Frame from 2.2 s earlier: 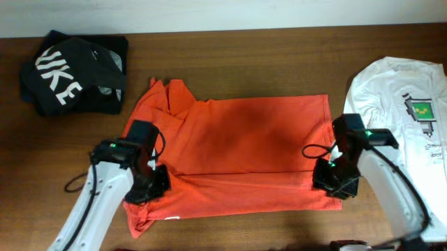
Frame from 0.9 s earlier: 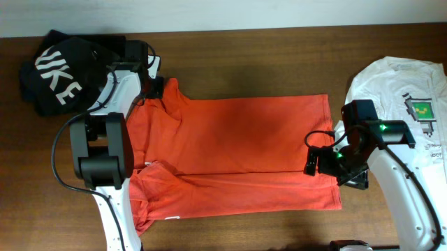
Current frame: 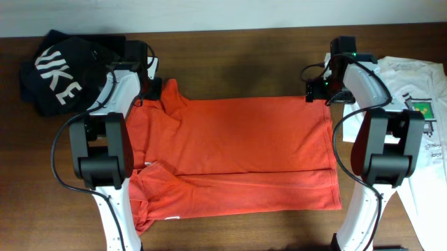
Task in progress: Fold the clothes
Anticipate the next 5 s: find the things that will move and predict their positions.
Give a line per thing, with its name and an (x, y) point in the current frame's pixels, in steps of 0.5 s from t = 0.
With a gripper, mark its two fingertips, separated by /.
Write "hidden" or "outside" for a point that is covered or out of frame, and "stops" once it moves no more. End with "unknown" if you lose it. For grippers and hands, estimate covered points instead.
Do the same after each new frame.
red T-shirt with white lettering: (228, 155) (227, 156) (227, 158) (225, 166) (225, 177) (225, 183) (225, 184) (225, 184) (225, 184) (227, 183) (233, 181)
robot's left gripper: (145, 91)/(153, 92) (144, 91)/(153, 92) (151, 97)/(152, 97) (145, 126)/(145, 126) (135, 152)/(135, 152) (142, 181)/(142, 181) (125, 185)/(133, 183) (121, 164)/(147, 159) (119, 157)/(156, 149) stops
robot's right gripper: (309, 98)/(337, 100) (311, 98)/(325, 99) (328, 96)/(328, 96) (338, 117)/(338, 117) (345, 142)/(345, 142) (344, 164)/(344, 164) (346, 174)/(348, 175) (330, 156)/(361, 172) (335, 153)/(363, 169) (319, 176)/(331, 185) (341, 166)/(341, 167)

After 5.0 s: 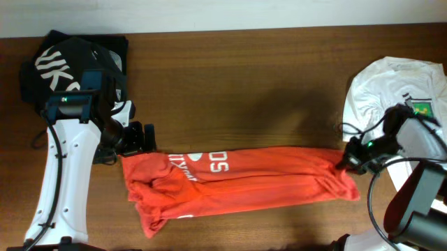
red T-shirt with white lettering: (233, 181) (228, 181) (212, 183) (212, 183) (212, 183) (212, 183) (212, 183) (212, 183) (209, 184) (205, 186) (203, 186)
robot's right gripper: (337, 169)/(337, 169) (305, 165)/(305, 165) (252, 170)/(256, 170) (245, 164)/(280, 164) (239, 174)/(259, 175) (232, 157)/(238, 157) (253, 170)/(256, 170) (228, 205)/(228, 205) (238, 178)/(240, 178) (250, 156)/(266, 156) (213, 170)/(235, 167)

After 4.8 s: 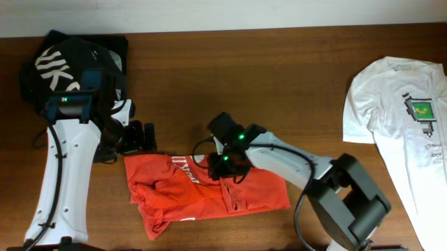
red T-shirt with white lettering: (203, 186) (203, 186) (202, 187) (203, 188) (244, 174) (256, 173) (248, 172) (211, 168) (205, 166) (207, 169) (211, 169)
robot's left gripper: (119, 155)/(156, 147) (119, 155)/(156, 147) (119, 155)/(156, 147) (119, 155)/(156, 147) (134, 156)/(169, 150) (168, 197)/(197, 187) (190, 189)/(212, 184) (146, 143)/(147, 143) (217, 162)/(222, 163) (195, 143)/(230, 146) (225, 153)/(248, 155)
robot's right gripper: (211, 175)/(225, 172) (227, 199)/(246, 194) (247, 191)/(261, 189) (263, 187)/(263, 187) (317, 159)/(318, 160) (342, 95)/(376, 112) stops

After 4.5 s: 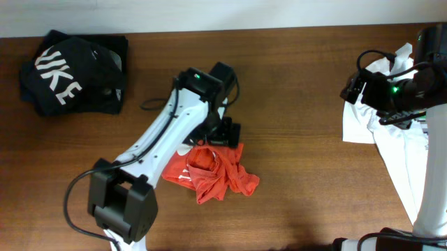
red T-shirt with white lettering: (207, 169) (211, 169) (214, 169) (216, 168) (216, 162) (228, 167) (228, 167) (224, 166) (224, 173) (232, 178) (220, 179)
robot's left gripper: (195, 143)/(230, 146) (225, 153)/(248, 155) (262, 163)/(282, 172) (224, 150)/(248, 154) (264, 166)/(286, 175) (197, 151)/(229, 162) (203, 184)/(215, 188) (228, 197)/(236, 203) (246, 216)/(246, 216) (254, 196)/(271, 209) (195, 180)/(195, 180)

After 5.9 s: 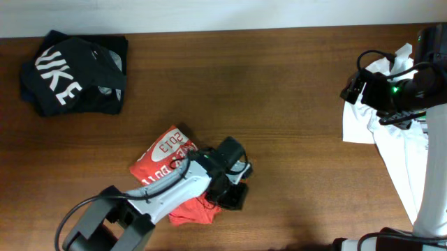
red T-shirt with white lettering: (187, 178) (194, 182) (201, 187) (206, 191) (180, 131) (118, 66) (74, 69) (66, 75) (66, 79) (62, 80) (60, 81)
robot's left gripper: (234, 204)/(234, 204) (189, 177)/(189, 177) (210, 167)/(231, 171) (173, 154)/(188, 152) (179, 115)/(180, 115) (95, 38)/(96, 38) (21, 51)/(22, 50) (32, 50)/(39, 43) (63, 54)/(65, 52) (37, 89)/(46, 83) (46, 46)/(56, 38)

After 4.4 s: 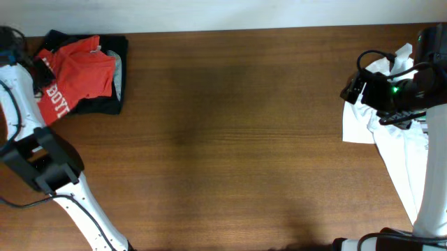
robot's left gripper: (34, 81)/(40, 77) (25, 38)/(36, 30) (71, 65)/(84, 55) (80, 77)/(103, 71) (131, 183)/(171, 196) (140, 151)/(177, 167) (128, 152)/(166, 162) (121, 156)/(159, 163) stops
robot's right gripper: (342, 94)/(376, 112) (342, 94)/(376, 112) (342, 94)/(376, 112) (342, 94)/(376, 112) (342, 94)/(377, 112) (342, 94)/(376, 112) (342, 94)/(376, 112) (342, 94)/(376, 112) (342, 94)/(376, 112) (365, 157)/(413, 160) (309, 164)/(345, 155)

